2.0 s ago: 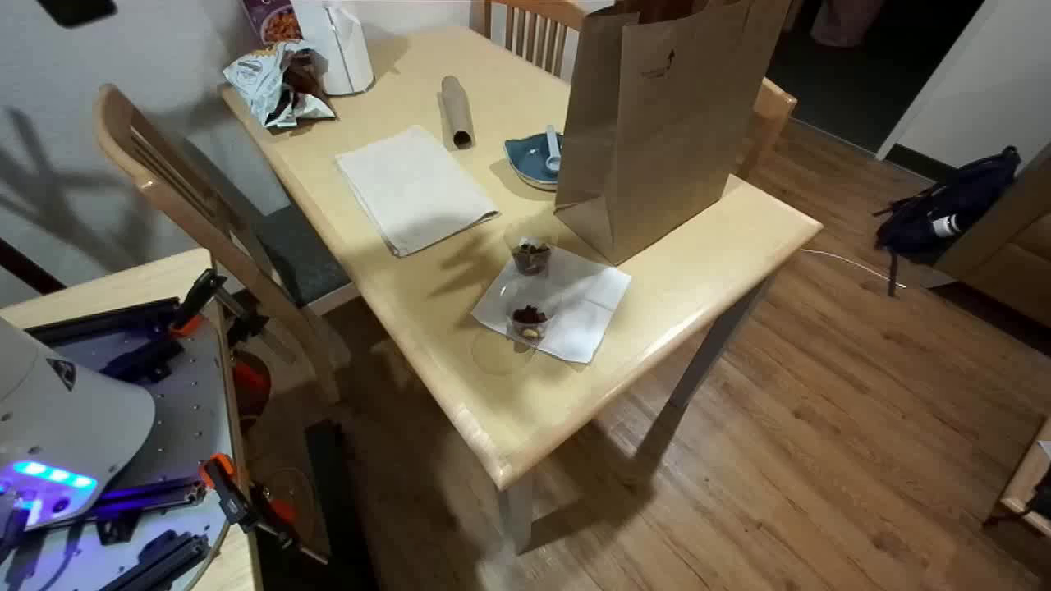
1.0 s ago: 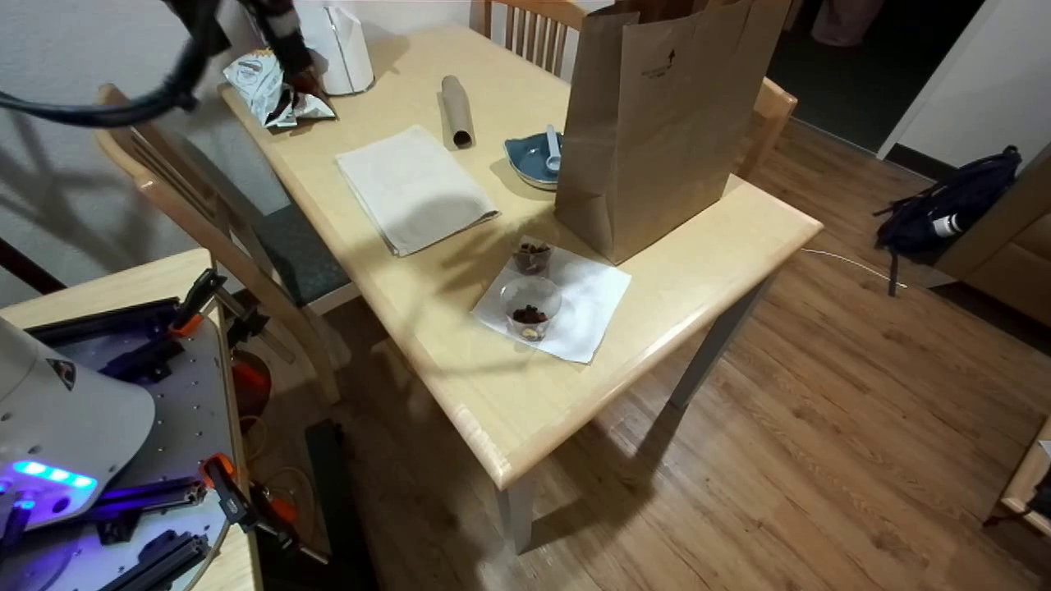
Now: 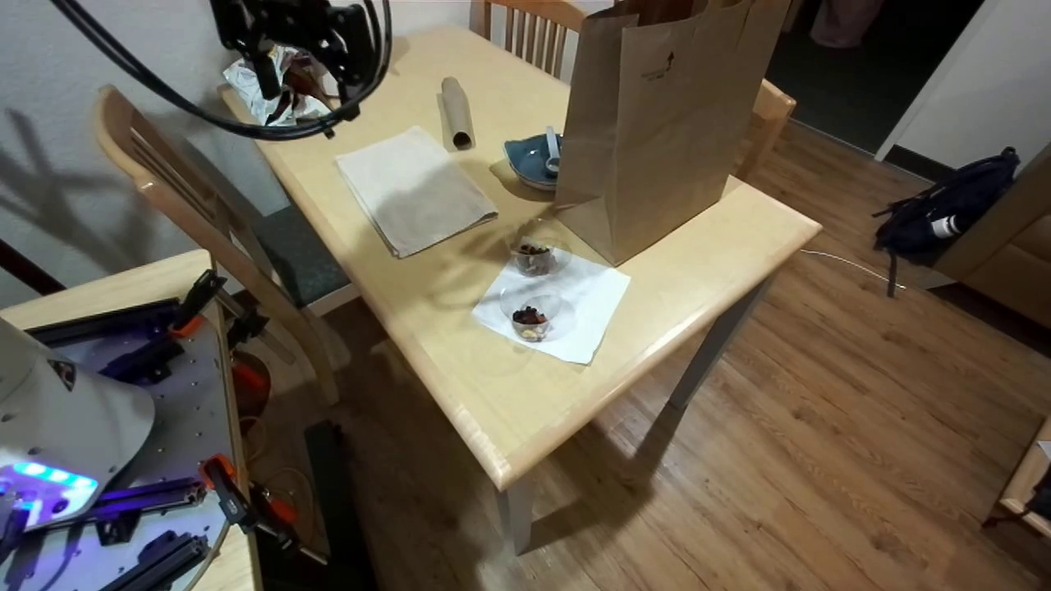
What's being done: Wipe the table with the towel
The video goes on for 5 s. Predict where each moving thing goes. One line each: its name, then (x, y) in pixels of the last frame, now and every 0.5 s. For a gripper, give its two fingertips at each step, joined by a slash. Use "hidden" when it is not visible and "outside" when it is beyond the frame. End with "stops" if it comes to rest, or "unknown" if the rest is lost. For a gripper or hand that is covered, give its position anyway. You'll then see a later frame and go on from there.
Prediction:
gripper: (350, 118)/(278, 99) (395, 139)/(332, 120) (432, 188)/(385, 184) (434, 232)/(390, 227) (445, 176)/(389, 187) (448, 172)/(394, 182) (461, 152)/(416, 161) (453, 152)/(409, 154) (418, 168)/(385, 147) (403, 162)/(381, 129) (385, 175)/(367, 140)

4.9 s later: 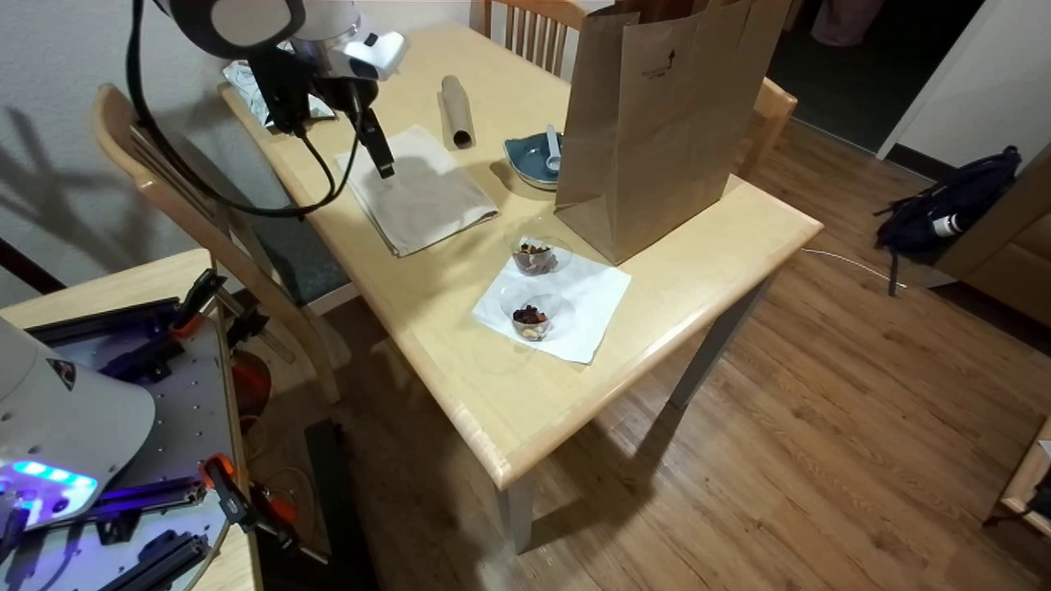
beige folded towel: (412, 189) (412, 189) (412, 189) (412, 189) (412, 189) (412, 189) (412, 189) (412, 189) (412, 189) (420, 198) (432, 210)
gripper: (387, 175)/(369, 140) (386, 185)/(369, 152) (380, 187)/(365, 154) (369, 197)/(360, 164) (374, 206)/(367, 177) (355, 211)/(353, 183) (361, 238)/(363, 209) (395, 296)/(390, 267) (402, 293)/(391, 267) (436, 256)/(420, 228) (448, 273)/(431, 249)

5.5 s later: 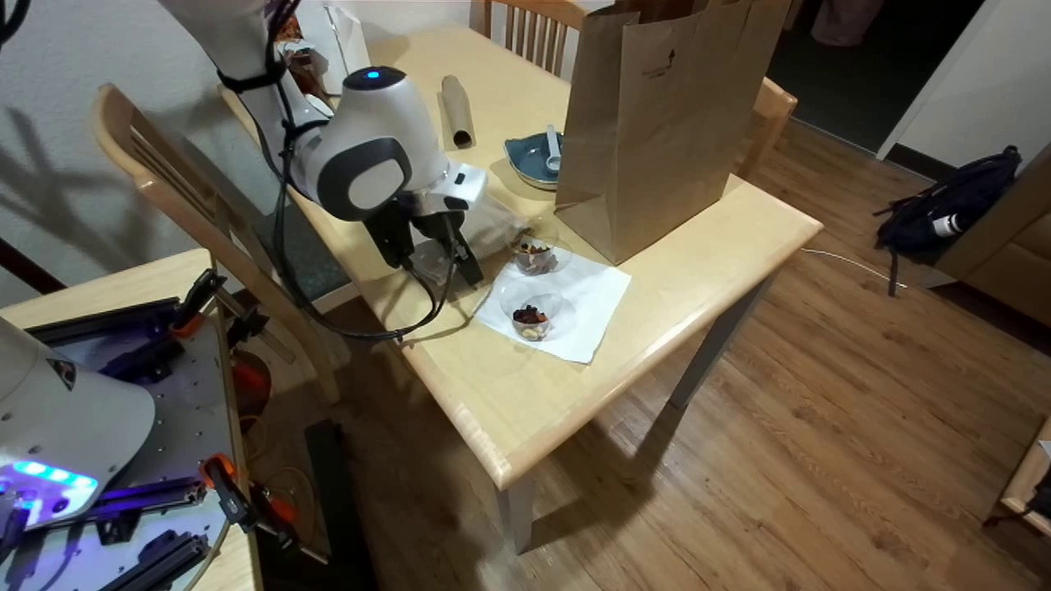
beige folded towel: (443, 223) (427, 205) (414, 191) (404, 181) (407, 180) (411, 183) (412, 184) (413, 184) (414, 186) (424, 194) (447, 218)
gripper: (469, 278)/(463, 270) (450, 254)/(450, 254) (428, 237)/(427, 237) (417, 227)/(416, 226) (438, 232)/(426, 221) (442, 232)/(419, 208) (416, 196)/(386, 175) (415, 205)/(385, 183) (422, 229)/(398, 209) (431, 239)/(423, 231) (448, 261)/(447, 260)

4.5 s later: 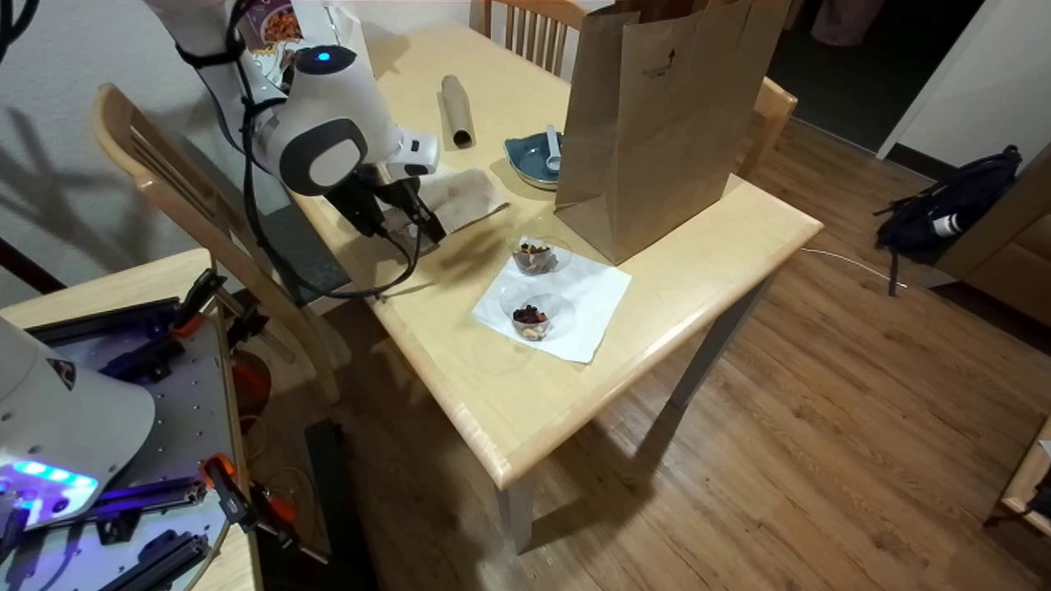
beige folded towel: (422, 192) (445, 217) (442, 216) (443, 223) (443, 226) (434, 218) (426, 209) (423, 203) (433, 199) (441, 198) (443, 202)
gripper: (429, 237)/(420, 228) (448, 261)/(447, 260) (441, 262)/(440, 261) (439, 266)/(438, 265) (449, 279)/(443, 274) (447, 294)/(439, 271) (433, 274)/(432, 268) (417, 227)/(417, 227) (422, 217)/(421, 216) (449, 247)/(449, 246) (453, 258)/(453, 257)

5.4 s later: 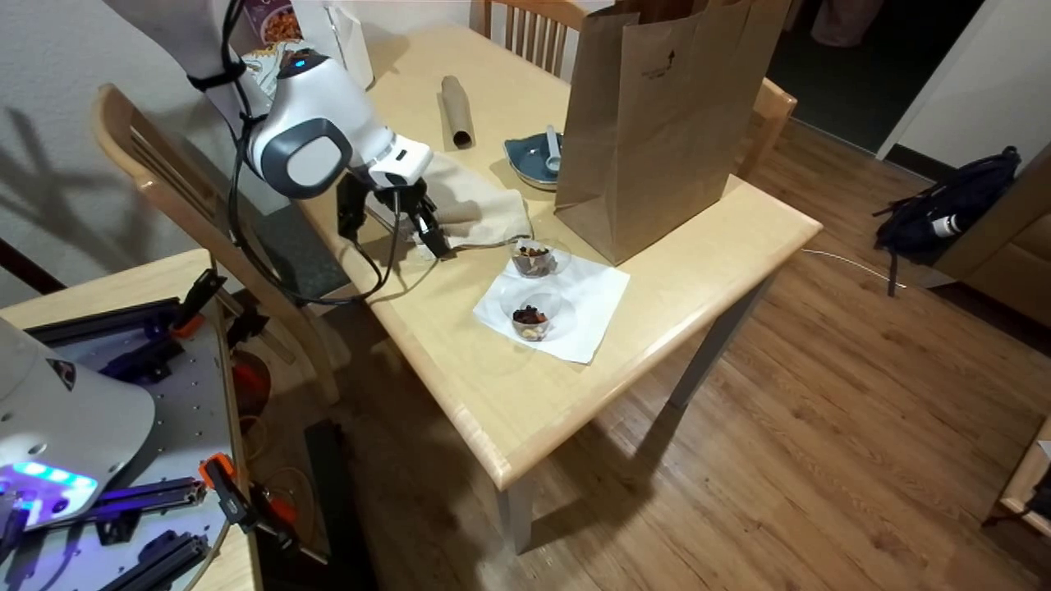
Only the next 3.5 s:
beige folded towel: (445, 205) (426, 188) (407, 171) (416, 180) (425, 188) (432, 197) stops
gripper: (448, 246)/(448, 246) (421, 216)/(421, 216) (415, 212)/(414, 211) (411, 206)/(410, 205) (431, 241)/(434, 222) (427, 251)/(434, 218) (418, 231)/(425, 198) (399, 192)/(400, 157)

